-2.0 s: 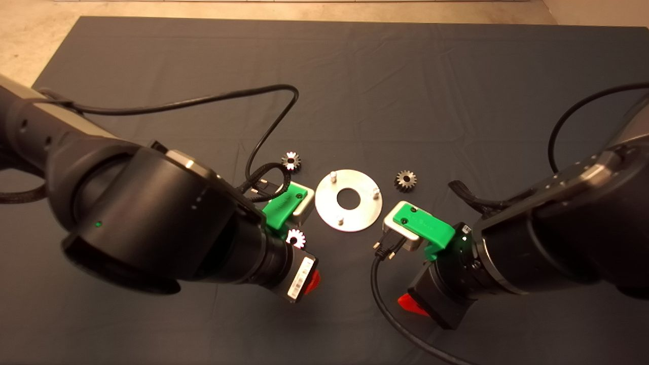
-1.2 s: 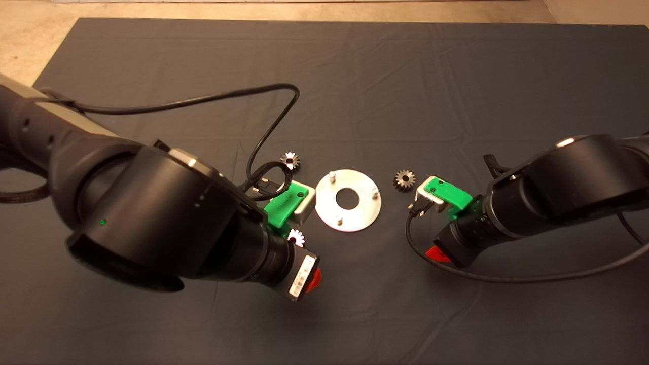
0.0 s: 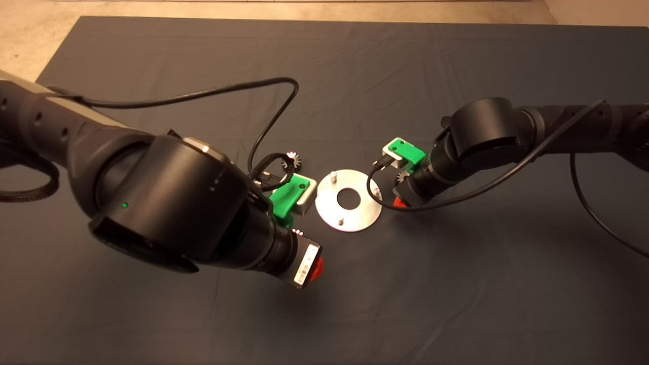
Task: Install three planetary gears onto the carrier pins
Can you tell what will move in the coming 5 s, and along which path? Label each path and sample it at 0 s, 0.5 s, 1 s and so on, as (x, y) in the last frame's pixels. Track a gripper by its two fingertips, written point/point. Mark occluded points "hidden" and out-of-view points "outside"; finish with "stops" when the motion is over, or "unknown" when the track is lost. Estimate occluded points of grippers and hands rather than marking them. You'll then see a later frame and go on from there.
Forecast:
robot's right gripper: (398, 204)/(417, 188) (398, 193)/(420, 176) (401, 187)/(424, 169) (403, 185)/(427, 167) (404, 192)/(427, 174) (403, 198)/(426, 181) (403, 198)/(427, 181) (406, 192)/(429, 177) (403, 191)/(427, 175) (397, 192)/(420, 176) (398, 190)/(420, 176)

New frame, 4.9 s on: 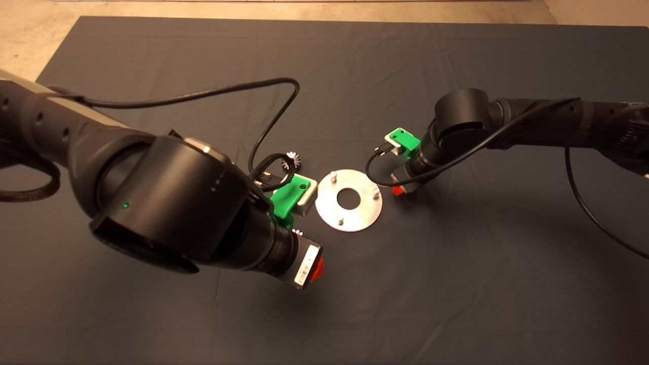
small metal gear: (406, 180) hidden hidden hidden hidden (404, 170) (399, 174) (385, 187) (379, 190) (382, 195) (382, 197)
robot's right gripper: (398, 191)/(420, 176) (399, 188)/(418, 176) (399, 186)/(413, 178) (399, 186)/(412, 178) (398, 190)/(411, 182) (399, 167)/(413, 161) (396, 176)/(409, 169) (383, 191)/(395, 183) (375, 194)/(387, 186) (383, 197)/(395, 187) (385, 194)/(396, 184)

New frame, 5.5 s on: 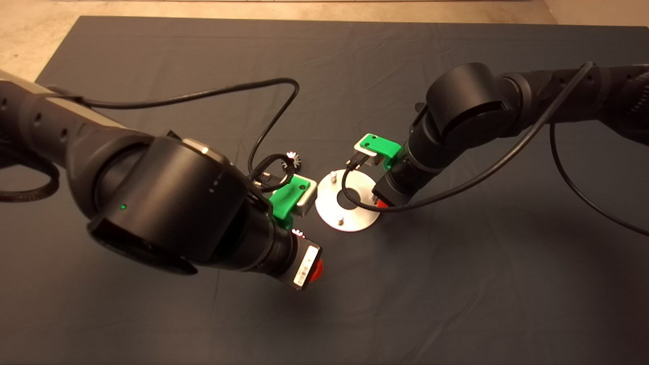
robot's right gripper: (380, 203)/(391, 192) (381, 196)/(391, 184) (379, 201)/(390, 189) (378, 196)/(389, 185) (378, 194)/(388, 183) (377, 195)/(387, 184) (376, 195)/(386, 184) (376, 196)/(386, 185) (376, 195)/(387, 184) (375, 193)/(386, 182) (363, 194)/(374, 183)

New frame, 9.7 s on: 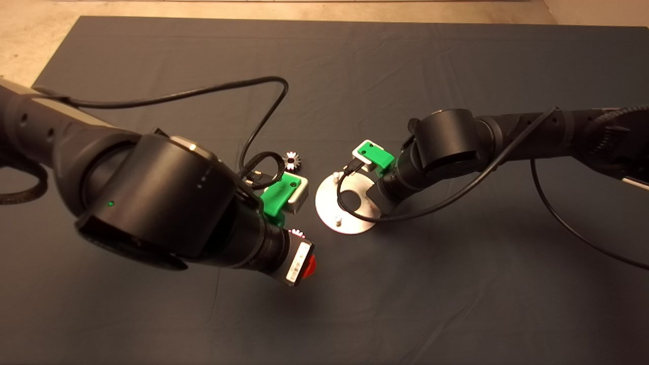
robot's left gripper: (265, 248)/(308, 266) (265, 248)/(308, 266) (265, 248)/(308, 266) (264, 248)/(308, 265) (264, 248)/(308, 265) (265, 248)/(309, 265) (279, 247)/(322, 266) (292, 228)/(332, 248) (292, 233)/(330, 254) (294, 240)/(330, 262) (293, 230)/(327, 253)
robot's right gripper: (373, 201)/(385, 191) (372, 201)/(386, 188) (373, 207)/(389, 192) (375, 218)/(393, 202) (383, 247)/(400, 226) (406, 271)/(425, 245) (438, 273)/(457, 247) (444, 277)/(463, 250) stops

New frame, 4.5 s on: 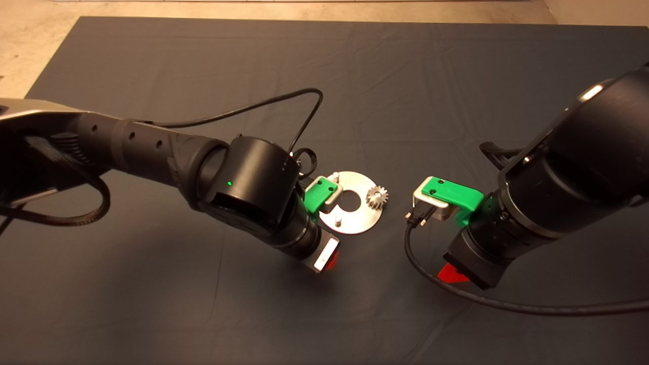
robot's left gripper: (294, 240)/(330, 261) (292, 229)/(326, 252) (289, 227)/(321, 249) (285, 225)/(315, 248) (283, 225)/(313, 247) (283, 225)/(313, 248) (283, 231)/(312, 254) (281, 229)/(309, 252) (281, 229)/(308, 251) (282, 232)/(307, 253) (283, 236)/(306, 255)

